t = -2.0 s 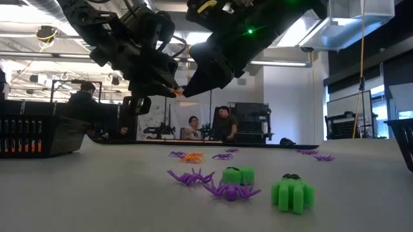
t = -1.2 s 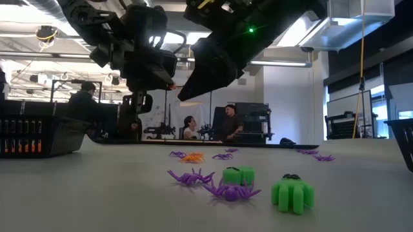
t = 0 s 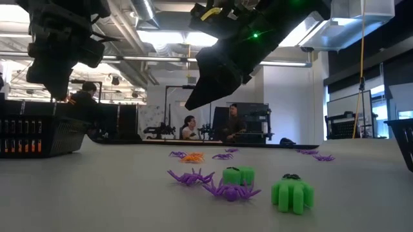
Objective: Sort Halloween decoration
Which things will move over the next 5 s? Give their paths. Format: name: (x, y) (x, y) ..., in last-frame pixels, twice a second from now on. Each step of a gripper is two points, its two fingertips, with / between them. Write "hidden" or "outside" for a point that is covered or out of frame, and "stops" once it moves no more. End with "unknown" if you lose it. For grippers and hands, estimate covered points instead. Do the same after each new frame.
orange toy spider: (194, 155) (194, 155) (194, 155) (192, 155) (193, 155) (193, 155) (192, 155) (199, 140) (189, 107) (184, 89) (184, 94)
robot's left gripper: (60, 99)/(61, 97) (59, 99)/(60, 97) (74, 94)/(74, 92) (79, 92)/(79, 90) (87, 89)/(87, 87) (95, 86)/(96, 84) (96, 86)/(97, 83) (105, 81)/(106, 78) (144, 72)/(145, 69) (175, 97)/(177, 92) (181, 95)/(182, 90)
robot's right gripper: (189, 107)/(197, 101) (192, 117)/(200, 113) (200, 153)/(207, 147) (200, 160)/(201, 159) (204, 151)/(204, 151) (202, 149)/(204, 148) (201, 160)/(202, 159) (205, 142)/(205, 142) (197, 102)/(197, 102) (190, 91)/(190, 91) (193, 97)/(193, 97)

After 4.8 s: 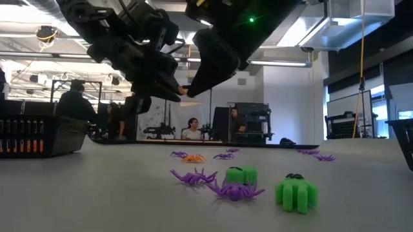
orange toy spider: (183, 91) (185, 98) (184, 97) (186, 98) (187, 101) (187, 101) (186, 100) (185, 100) (188, 103) (189, 105) (186, 100)
robot's left gripper: (179, 99)/(181, 94) (180, 94)/(182, 89) (179, 95)/(182, 90) (178, 97)/(180, 92) (178, 93)/(180, 88) (177, 94)/(179, 89) (175, 94)/(176, 89) (173, 65)/(174, 59) (172, 64)/(173, 57) (155, 52)/(155, 41) (167, 106)/(177, 75)

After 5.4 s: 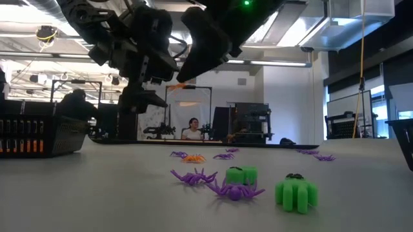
orange toy spider: (177, 86) (173, 84) (169, 81) (190, 145) (196, 161) stops
orange toy spider: (193, 159) (193, 159) (193, 159) (195, 159) (195, 159) (193, 159) (190, 159) (191, 149) (187, 120) (171, 92) (169, 88)
robot's left gripper: (166, 103)/(175, 71) (171, 86)/(177, 49) (169, 84)/(176, 47) (167, 80)/(172, 46) (166, 83)/(171, 53) (170, 88)/(175, 59) (171, 93)/(176, 65) (169, 95)/(175, 67) (168, 98)/(175, 71) (171, 94)/(177, 67) (172, 90)/(178, 68)
robot's right gripper: (182, 80)/(182, 80) (176, 75)/(176, 75) (176, 78)/(176, 78) (178, 80)/(178, 80) (205, 125)/(206, 124) (203, 154)/(205, 151) (202, 165)/(203, 164) (199, 157)/(200, 157) (199, 117)/(199, 117) (180, 95)/(180, 95) (179, 95)/(179, 95)

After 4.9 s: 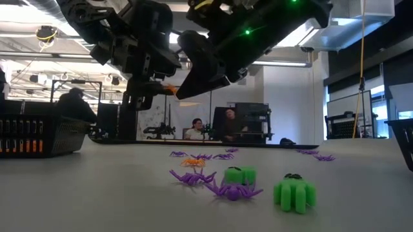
orange toy spider: (170, 89) (168, 86) (168, 86) (167, 86) (152, 83) (118, 72) hidden hidden hidden hidden hidden
robot's left gripper: (172, 91)/(178, 66) (176, 91)/(180, 75) (177, 89)/(180, 82) (177, 88)/(177, 88) (166, 83)/(166, 83) (119, 70)/(119, 70) (108, 88)/(108, 88) (41, 76)/(41, 75) (55, 77)/(55, 76) (71, 87)/(72, 87) (37, 101)/(43, 100)
robot's right gripper: (180, 96)/(180, 96) (178, 93)/(178, 93) (178, 92)/(178, 92) (178, 93)/(178, 93) (172, 95)/(181, 94) stops

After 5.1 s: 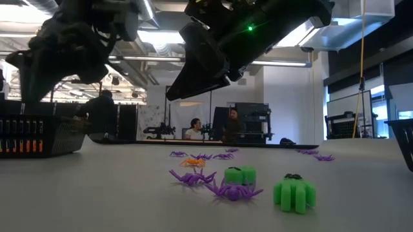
robot's left gripper: (25, 102)/(31, 101) (21, 101)/(26, 100) (21, 101)/(27, 100) (76, 114)/(79, 115) (116, 110)/(117, 110) (130, 66)/(132, 66) (132, 38)/(133, 35) (151, 39)/(150, 34) (151, 41)/(151, 36) stops
robot's right gripper: (170, 97)/(181, 96) (172, 100)/(184, 99) (172, 101)/(183, 100) (179, 109)/(188, 106) (185, 117)/(194, 113) (189, 121)/(198, 117) (198, 138)/(203, 136) (204, 168)/(207, 165) (204, 164)/(204, 164) (202, 155)/(203, 155) (185, 152)/(191, 150)

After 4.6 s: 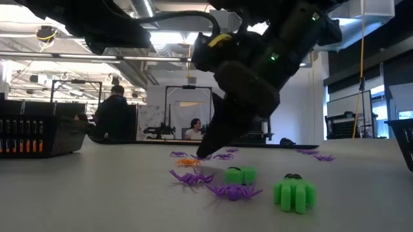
orange toy spider: (188, 162) (186, 162) (177, 160) (142, 117) (106, 73) (69, 47) (43, 73) hidden hidden hidden hidden
robot's left gripper: (150, 43)/(150, 39) (150, 43)/(150, 39) (150, 45)/(150, 40) (121, 20)/(119, 15) outside outside outside outside outside outside outside
robot's right gripper: (201, 156)/(202, 155) (187, 164)/(193, 160) (188, 166)/(189, 165) (159, 130)/(159, 130) (101, 45)/(101, 46) (78, 48)/(78, 48) (50, 89)/(57, 91) (91, 85)/(107, 89) (101, 55)/(111, 60) (67, 21)/(82, 33) outside/(116, 2)

